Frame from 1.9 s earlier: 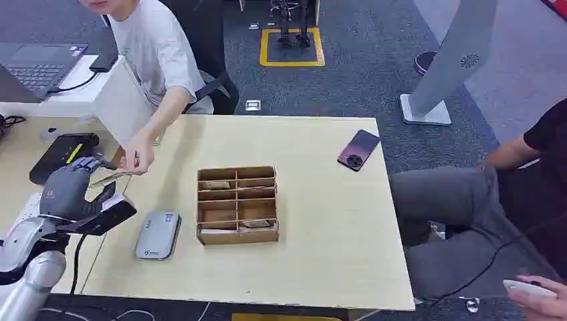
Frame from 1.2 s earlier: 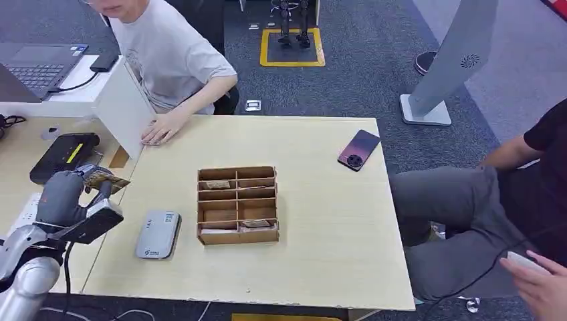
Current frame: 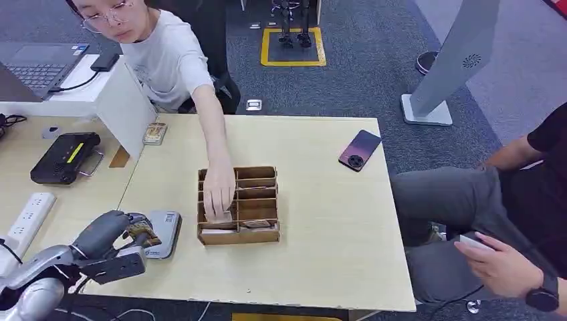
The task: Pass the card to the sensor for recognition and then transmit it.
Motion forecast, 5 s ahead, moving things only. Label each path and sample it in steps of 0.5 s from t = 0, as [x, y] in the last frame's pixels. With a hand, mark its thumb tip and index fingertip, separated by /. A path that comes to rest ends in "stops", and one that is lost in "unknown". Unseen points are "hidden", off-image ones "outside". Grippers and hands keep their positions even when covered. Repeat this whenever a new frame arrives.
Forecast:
gold printed card: [142, 233] [160, 218] [167, 215] [159, 219] [154, 221] [152, 224] [154, 218] [159, 205] [120, 149] [25, 31] [54, 40]
pale gold printed card: [219, 212] [218, 228] stops
gray card reader: [159, 235] [159, 235] [159, 235] [159, 235] [159, 235] [160, 235] [165, 234] [174, 231] stops
white handheld controller: [477, 246] [464, 249] [454, 274] [451, 292] [448, 301] [450, 299] hidden hidden [527, 182] [526, 183] [520, 193]
gray robot hand: [144, 237]/[144, 221] [164, 222]/[165, 209] [169, 220]/[168, 206] [164, 224]/[162, 211] [159, 226]/[156, 212] [157, 228]/[155, 215] [156, 220]/[153, 207] [156, 203]/[151, 192] [117, 148]/[108, 139] [15, 31]/[9, 21] [52, 40]/[32, 27]
white-shirted person's right hand as seen in the image: [206, 211]/[211, 220] [207, 227]/[216, 243] [200, 145]/[207, 154] [205, 162]/[235, 168] [205, 170]/[229, 175] [206, 173]/[228, 179] [203, 163]/[222, 171] [197, 146]/[210, 157] [176, 118]/[182, 131] [129, 75]/[134, 84] [83, 44]/[91, 65]
black-shirted operator's hand: [476, 233]/[455, 244] [463, 237]/[443, 249] [450, 262]/[434, 274] [447, 279]/[432, 294] [443, 288]/[429, 301] [446, 286]/[433, 300] [492, 260]/[478, 279] [564, 222]/[547, 247] [513, 176]/[493, 200] [511, 176]/[493, 200] [502, 187]/[487, 207]

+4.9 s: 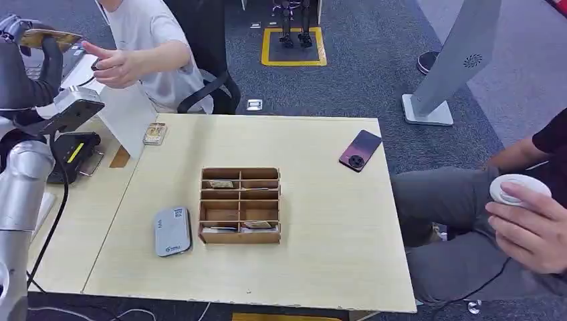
gold printed card: [51, 39] [64, 46] [120, 88] [153, 127] [151, 137] stops
white handheld controller: [520, 192] [521, 198] [548, 180] [565, 183] [530, 208] [500, 216] [488, 215] [478, 218] [470, 225] [466, 229] [471, 226]
dark smartphone: hidden hidden hidden hidden [121, 44] [119, 39] [114, 29] [112, 23] stops
gray robot hand: [49, 38]/[29, 26] [63, 49]/[44, 33] [98, 79]/[62, 30] [181, 170]/[174, 112] [225, 247]/[247, 200] [228, 266]/[250, 222] [229, 268]/[249, 224] [229, 265]/[247, 221] [229, 257]/[243, 210] [226, 248]/[236, 199] [221, 244]/[229, 193]
white-shirted person's right hand as seen in the image: [82, 43]/[92, 67] [87, 45]/[88, 59] [134, 83]/[134, 90] [158, 117]/[161, 123] [155, 124]/[159, 133] [147, 95]/[148, 105] [133, 45]/[128, 54] [126, 16]/[117, 24] stops
white-shirted person's left hand as seen in the image: outside outside outside outside [122, 29]/[105, 46] [123, 25]/[106, 40] [124, 18]/[108, 31] [123, 14]/[109, 25] stops
black-shirted operator's hand: [502, 185]/[486, 207] [502, 192]/[491, 210] [540, 180]/[530, 193] [561, 179]/[558, 193] [520, 202]/[525, 217] [486, 213]/[494, 228] [474, 212]/[482, 227] [465, 214]/[470, 227] [464, 221]/[457, 228] [466, 224]/[450, 228] [474, 222]/[455, 224]

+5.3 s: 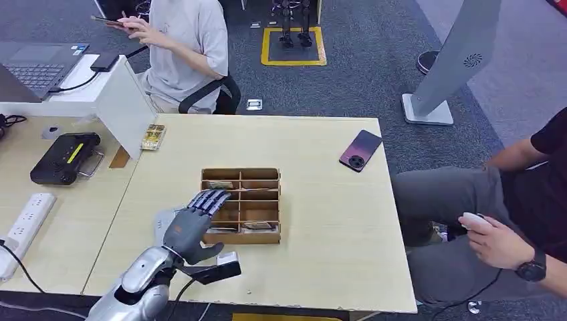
pale gold printed card: [221, 229] [221, 229] [221, 229] [221, 229] [221, 230] [223, 233] [224, 236] [224, 240] [223, 244] stops
wooden compartment organizer: [240, 206] [240, 206] [240, 206] [240, 206] [240, 209] [239, 213] stops
white handheld controller: [476, 221] [470, 229] [469, 229] [469, 229] [472, 228] [476, 226] [483, 220] [514, 205] [548, 191] hidden hidden
dark smartphone: [114, 22] [115, 21] [120, 23] [126, 25] [127, 28] [126, 32] [125, 34] hidden hidden hidden hidden
gray robot hand: [221, 245]/[229, 195] [229, 248]/[233, 195] [226, 249]/[233, 197] [224, 246]/[232, 200] [222, 241]/[229, 206] [218, 236]/[226, 214] [217, 231]/[226, 218] [227, 232]/[229, 207] [227, 242]/[227, 193] [205, 251]/[218, 204] [183, 261]/[209, 215]
white-shirted person's right hand as seen in the image: [128, 20]/[119, 22] [131, 20]/[124, 24] [142, 30]/[138, 34] [152, 89]/[150, 96] [152, 128]/[151, 138] [146, 136]/[149, 145] [143, 140]/[148, 150] [142, 141]/[148, 150] [150, 145]/[158, 153] [175, 151]/[185, 161] [199, 157]/[212, 169]
white-shirted person's left hand as seen in the image: [120, 20]/[108, 26] [123, 18]/[109, 25] [124, 18]/[110, 25] [126, 20]/[111, 26] [127, 21]/[112, 28] [126, 23]/[112, 33] [134, 49]/[127, 60] [147, 88]/[149, 96] outside outside outside
black-shirted operator's hand: [478, 217]/[460, 219] [474, 224]/[453, 227] [474, 224]/[454, 228] [474, 225]/[455, 229] [478, 224]/[458, 228] [482, 221]/[461, 225] [489, 216]/[467, 218] [511, 199]/[496, 206] [538, 190]/[535, 206] [552, 205]/[549, 219] [566, 219]/[563, 231]

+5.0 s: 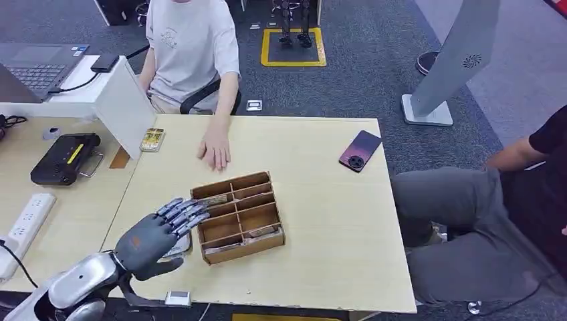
wooden compartment organizer: [238, 217] [241, 220] [244, 223] [243, 224] [243, 224] [243, 224] [243, 224] [243, 224] [242, 225] [241, 228] [240, 231]
white handheld controller: hidden hidden [552, 224] [537, 227] [524, 233] [521, 236] [518, 238] [518, 237] [520, 236] hidden hidden
gray robot hand: [183, 261]/[209, 215] [191, 284]/[218, 233] [200, 308]/[228, 252] [221, 294]/[236, 239] [227, 289]/[241, 234] [223, 281]/[235, 226] [221, 275]/[231, 220] [221, 274]/[231, 221] [221, 270]/[230, 223] [220, 259]/[227, 227] [218, 248]/[224, 230]
white-shirted person's right hand as seen in the image: [199, 157]/[212, 169] [222, 171]/[235, 180] [245, 184]/[258, 191] [243, 184]/[257, 192] [239, 173]/[257, 184] [233, 170]/[252, 180] stops
black-shirted operator's hand: [566, 219]/[563, 231] [560, 216]/[549, 228] [554, 214]/[535, 225] [538, 217]/[520, 229] [524, 223]/[508, 236] [519, 226]/[503, 239] [516, 228]/[501, 240] [517, 228]/[504, 240] [518, 226]/[506, 239] outside outside

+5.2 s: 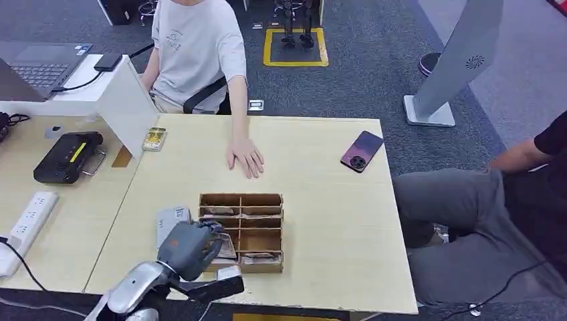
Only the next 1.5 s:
pale gold printed card: [219, 247] [104, 95] [81, 55] [103, 69]
gray robot hand: [218, 244]/[222, 231] [96, 91]/[93, 70] [81, 59]/[82, 37] [102, 75]/[109, 56]
white-shirted person's right hand as seen in the image: [230, 168]/[249, 177] [233, 157]/[241, 168] [163, 93]/[166, 114] [135, 77]/[131, 93]

